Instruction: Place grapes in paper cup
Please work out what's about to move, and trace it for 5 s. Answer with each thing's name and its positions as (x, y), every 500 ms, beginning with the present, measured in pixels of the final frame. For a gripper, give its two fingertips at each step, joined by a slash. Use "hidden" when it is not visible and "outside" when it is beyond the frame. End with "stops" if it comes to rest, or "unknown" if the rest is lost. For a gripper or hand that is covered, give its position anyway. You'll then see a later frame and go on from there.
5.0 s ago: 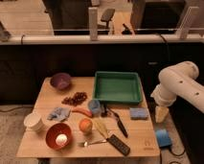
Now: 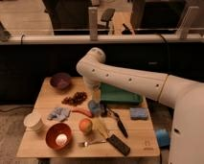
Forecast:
robot's right gripper: (96, 99)/(86, 81) (93, 99)/(84, 81) (91, 99)/(82, 81) (89, 100)/(80, 82) (87, 102)/(78, 84) (84, 103)/(76, 85) (81, 105)/(74, 88) (79, 107)/(71, 89) (76, 108)/(70, 90) (76, 109)/(71, 91) (77, 109)/(72, 92)

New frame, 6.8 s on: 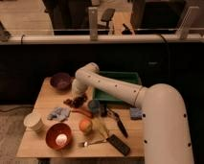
bunch of dark red grapes: (76, 101) (76, 101) (76, 101) (76, 101) (76, 101) (76, 101) (76, 102) (76, 102) (76, 101) (76, 100) (75, 95)
robot's right gripper: (72, 96)/(71, 93) (74, 102)/(70, 89) (75, 104)/(69, 87) (75, 105)/(69, 88) (78, 106)/(72, 90) (78, 104)/(74, 95) (76, 101)/(76, 100) (76, 101)/(76, 100) (76, 101)/(76, 100) (74, 97)/(74, 96) (72, 91)/(71, 90)

